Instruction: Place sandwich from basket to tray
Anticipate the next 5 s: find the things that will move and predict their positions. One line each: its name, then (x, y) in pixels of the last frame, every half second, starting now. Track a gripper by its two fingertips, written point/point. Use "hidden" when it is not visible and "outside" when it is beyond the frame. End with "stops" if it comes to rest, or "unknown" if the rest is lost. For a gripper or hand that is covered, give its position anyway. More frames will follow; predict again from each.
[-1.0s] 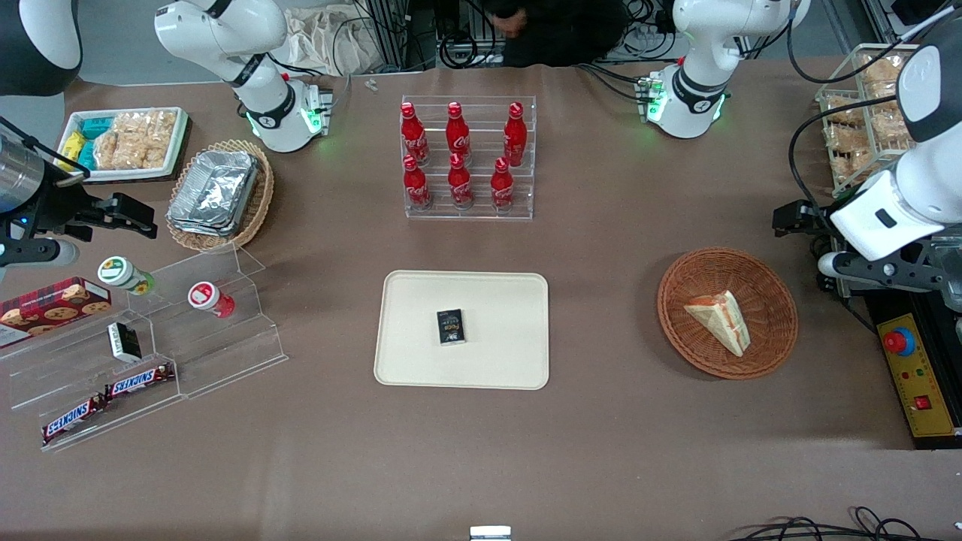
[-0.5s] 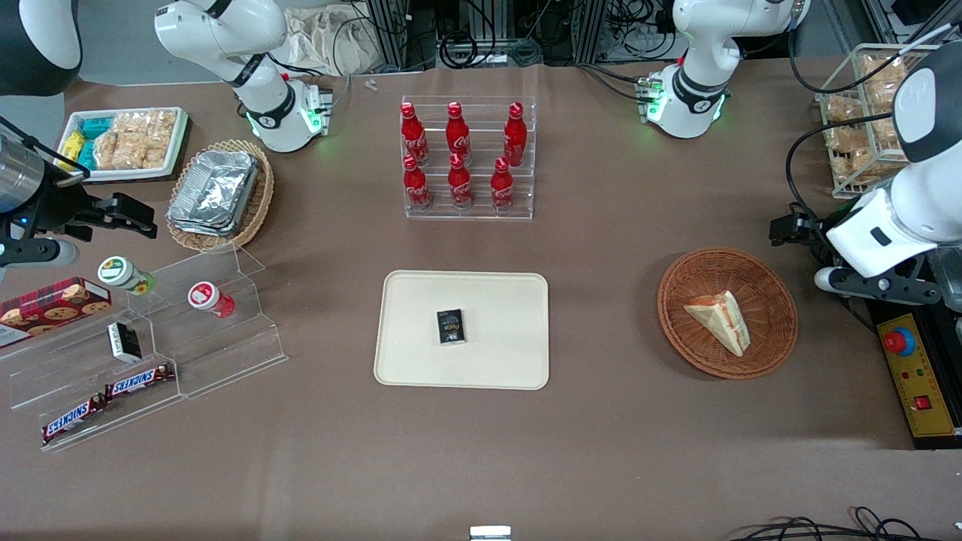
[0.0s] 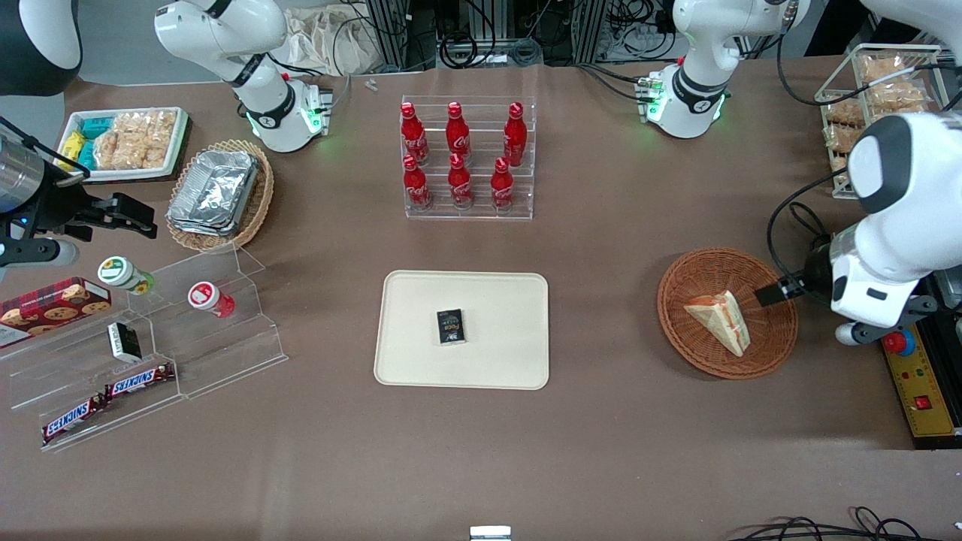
triangular sandwich: (721, 320) (721, 320) (721, 320) (721, 320) (724, 328) (740, 309) (670, 290) hidden hidden hidden (523, 340)
gripper: (765, 304)/(809, 285) (738, 332)/(768, 302) (722, 343)/(750, 314) (708, 331)/(733, 305) (711, 332)/(722, 321) (742, 313)/(750, 306) (646, 281)/(657, 277) (533, 302)/(543, 301) (520, 326)/(528, 326) (514, 337)/(537, 335) (578, 330)/(627, 317)

